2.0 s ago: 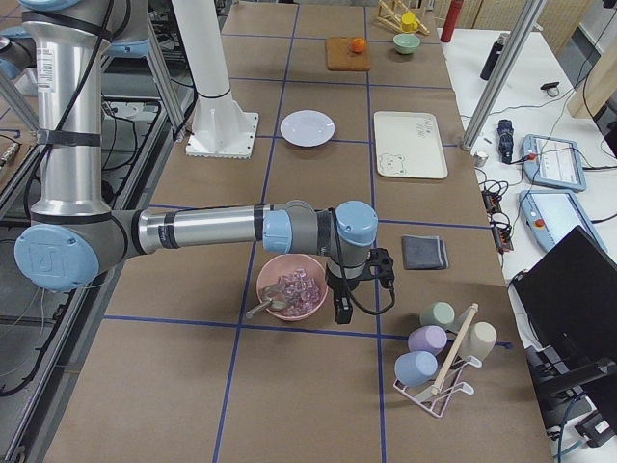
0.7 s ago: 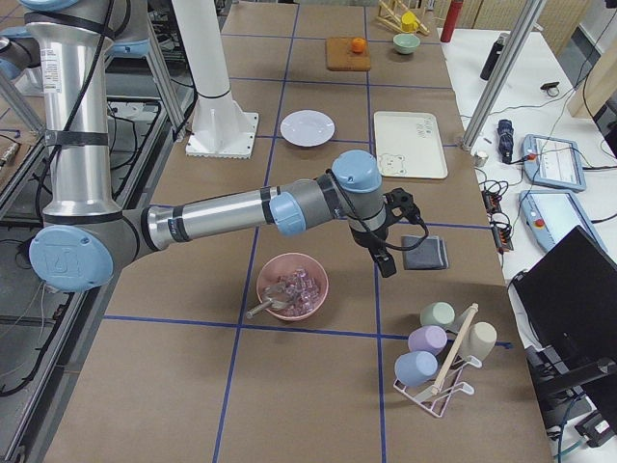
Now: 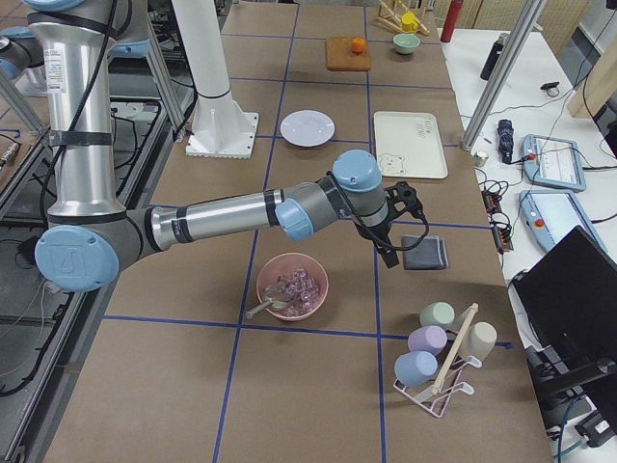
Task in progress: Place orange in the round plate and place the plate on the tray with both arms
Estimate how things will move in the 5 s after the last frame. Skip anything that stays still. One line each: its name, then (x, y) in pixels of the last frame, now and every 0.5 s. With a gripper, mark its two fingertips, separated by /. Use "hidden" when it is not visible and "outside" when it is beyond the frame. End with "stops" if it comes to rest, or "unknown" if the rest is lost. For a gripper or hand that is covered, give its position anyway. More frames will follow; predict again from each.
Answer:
orange: (358, 45) (358, 45) (358, 45) (358, 45) (358, 45) (358, 45) (362, 40) (351, 64) (344, 82) hidden hidden
robot's left gripper: outside (362, 5)/(357, 12) (359, 23)/(355, 32) (364, 37)/(360, 46) (362, 42)/(358, 51) (361, 45)/(357, 52) (365, 41)/(362, 47) (362, 53)/(362, 61) (338, 91)/(340, 101) (313, 117)/(314, 128) (310, 126)/(311, 137)
robot's right gripper: (374, 236)/(390, 263) (366, 195)/(372, 222) (351, 181)/(353, 206) (348, 179)/(351, 204) (349, 180)/(351, 204) (348, 181)/(351, 205) (348, 179)/(350, 204) (352, 171)/(351, 196) (356, 159)/(349, 183) (355, 156)/(348, 180) (354, 154)/(347, 178)

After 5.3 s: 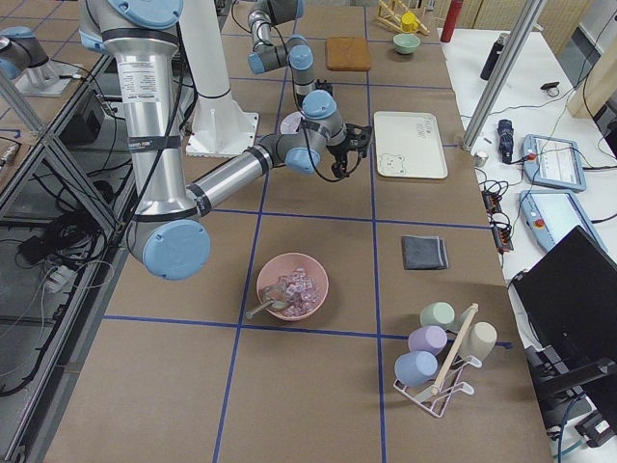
orange: hidden hidden hidden (308, 129) (308, 129) (309, 129) (309, 128) (310, 128) (314, 125) (327, 115) (340, 106)
round white plate: (308, 128) (308, 128) (308, 128) (308, 128) (308, 128) (308, 128) (308, 128) (309, 127) (312, 124) (323, 114) (334, 105)
robot's left gripper: (311, 122)/(313, 135) (331, 93)/(331, 106) (364, 44)/(361, 57) (376, 7)/(370, 19) outside outside outside outside outside outside outside
robot's right gripper: (354, 152)/(347, 176) (348, 145)/(341, 169) (333, 136)/(325, 159) (313, 128)/(303, 149) (298, 127)/(289, 148) (293, 133)/(286, 148) (294, 135)/(289, 147) (295, 139)/(293, 143) (299, 136)/(298, 140) (310, 126)/(310, 127) (324, 112)/(324, 113)

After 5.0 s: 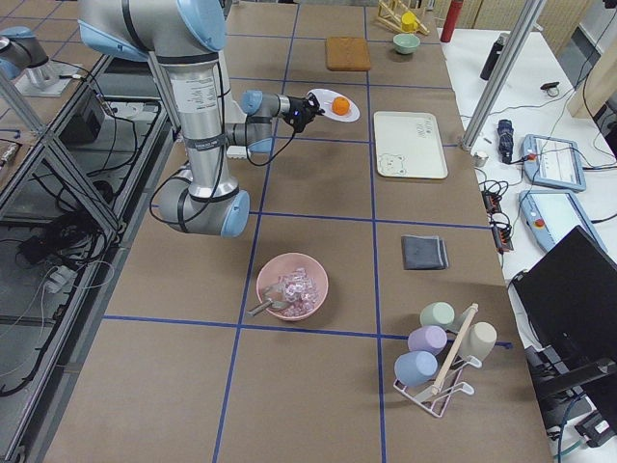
orange: (340, 106) (371, 116) (402, 126) (429, 135) (426, 136) stops
round white plate: (334, 105) (365, 115) (396, 124) (423, 132) (419, 135) (416, 137) stops
robot's right gripper: (324, 112)/(324, 113) (352, 111)/(351, 112) (394, 125)/(394, 126) (408, 135)/(407, 136) (399, 128)/(391, 140) (388, 125)/(380, 146) (387, 148)/(387, 167) (395, 193)/(404, 215) (375, 256)/(385, 286) (347, 289)/(355, 323) (337, 298)/(344, 333)

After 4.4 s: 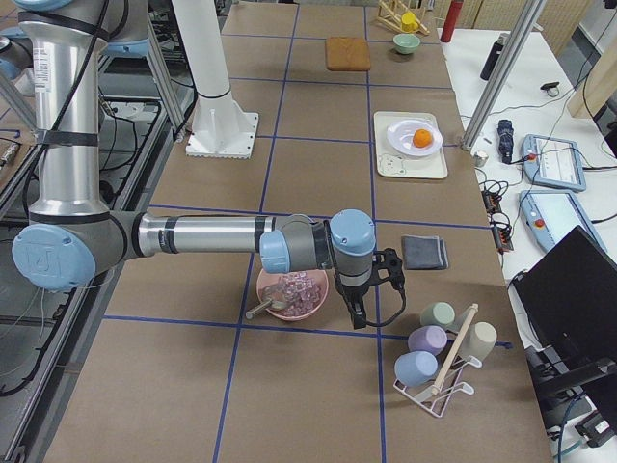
robot's right gripper: (349, 288)/(357, 321) (338, 297)/(345, 331) (329, 306)/(334, 341) (322, 306)/(327, 342) (325, 302)/(331, 338) (327, 300)/(332, 335) (327, 298)/(333, 333) stops

